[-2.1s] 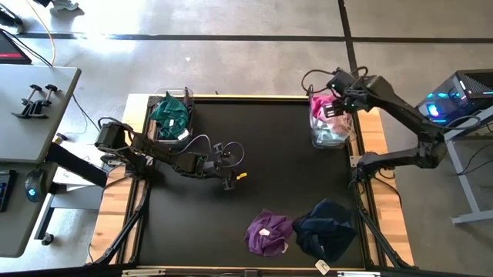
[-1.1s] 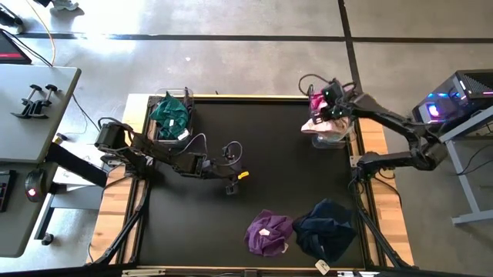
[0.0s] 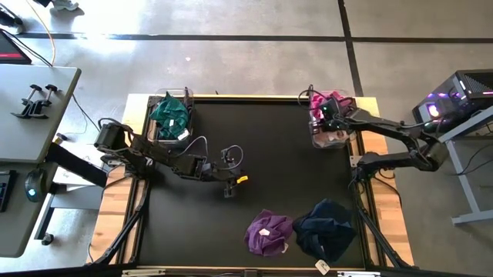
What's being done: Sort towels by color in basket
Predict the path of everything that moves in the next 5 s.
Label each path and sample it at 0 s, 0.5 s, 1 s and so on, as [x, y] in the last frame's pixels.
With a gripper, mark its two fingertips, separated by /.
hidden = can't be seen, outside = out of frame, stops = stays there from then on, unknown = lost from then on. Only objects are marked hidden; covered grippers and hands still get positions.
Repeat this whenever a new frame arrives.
left gripper: [245, 172]/[246, 175] [245, 172]/[246, 175] [245, 174]/[246, 176] [245, 174]/[246, 176] [245, 174]/[246, 176] [244, 176]/[244, 179] stops
right gripper: [325, 132]/[323, 128] [321, 125]/[319, 122] [323, 119]/[320, 115] [320, 118]/[318, 114] [301, 123]/[298, 118] [289, 143]/[287, 135] [280, 165]/[280, 154] [271, 188]/[272, 173] [280, 213]/[280, 197] [283, 235]/[282, 218] [271, 229]/[270, 225]

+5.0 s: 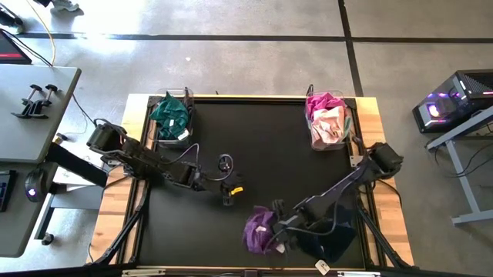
purple towel: [263, 230] [266, 187] [260, 165] [259, 167] [258, 174] [258, 178] [201, 122] [177, 108] [176, 114] [174, 116] [173, 118]
left gripper: [243, 179]/[244, 182] [237, 174]/[240, 180] [251, 168]/[250, 192] [257, 170]/[255, 190] [260, 177]/[260, 181] [258, 178]/[258, 182] [202, 124]/[204, 127] [179, 108]/[182, 110] [178, 112]/[182, 114] stops
right gripper: [271, 229]/[270, 225] [273, 192]/[274, 188] [266, 170]/[267, 166] [265, 172]/[266, 168] [264, 176]/[265, 169] [263, 176]/[265, 170] [270, 172]/[271, 167] stops

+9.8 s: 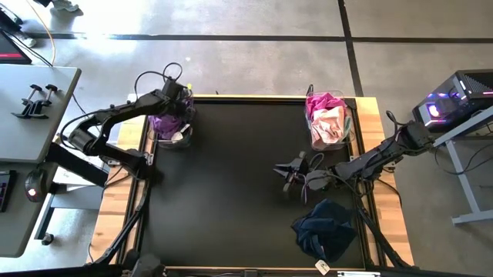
navy blue towel: [324, 230] [324, 230] [324, 230] [324, 230] [324, 230] [324, 230] [324, 232] [317, 228] [295, 203] [271, 180] [255, 173]
left gripper: [184, 116]/[188, 116] [178, 108]/[182, 108] [173, 115]/[177, 115] [181, 119]/[185, 119] [197, 129]/[198, 134] [213, 139]/[211, 149] [221, 151]/[219, 162] [222, 156]/[222, 167] [226, 164]/[227, 177] [241, 168]/[242, 183] [254, 168]/[254, 180]
right gripper: [272, 169]/[274, 165] [272, 169]/[274, 165] [272, 169]/[274, 165] [272, 169]/[274, 165] [282, 193]/[283, 184] [292, 218]/[292, 202] [308, 227]/[308, 215] [312, 223]/[312, 217] [293, 198]/[294, 194] [270, 174]/[271, 170] [255, 165]/[256, 160]

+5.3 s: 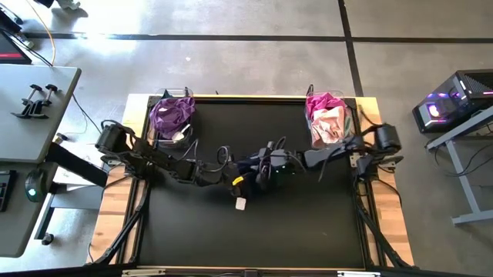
navy blue towel: [250, 177] [258, 173] [261, 174] [261, 174] [260, 175] [227, 150] [194, 124] [167, 105] [169, 111] stops
left gripper: [253, 169]/[254, 173] [253, 170]/[254, 174] [258, 167]/[259, 171] [258, 159]/[260, 171] [263, 165]/[263, 168] [230, 144]/[232, 147] [198, 123]/[201, 126] [173, 107]/[176, 109] [173, 110]/[178, 113] [174, 112]/[180, 115] [177, 114]/[182, 116]
right gripper: [250, 167]/[251, 159] [262, 172]/[268, 162] [271, 183]/[275, 173] [271, 184]/[276, 174] [271, 182]/[276, 173] stops

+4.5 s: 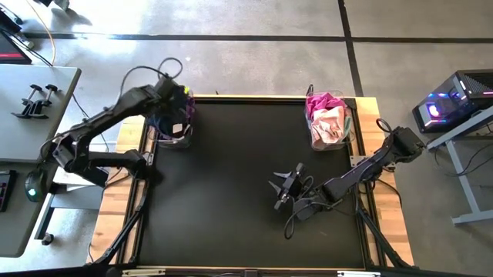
left gripper: [174, 112]/[180, 115] [177, 114]/[182, 116] [180, 117]/[184, 117] [181, 118]/[185, 118] [180, 109]/[184, 109] [180, 98]/[184, 98] [185, 107]/[188, 106] [188, 114]/[192, 113] [179, 119]/[183, 119] [177, 136]/[181, 135] [177, 136]/[181, 136]

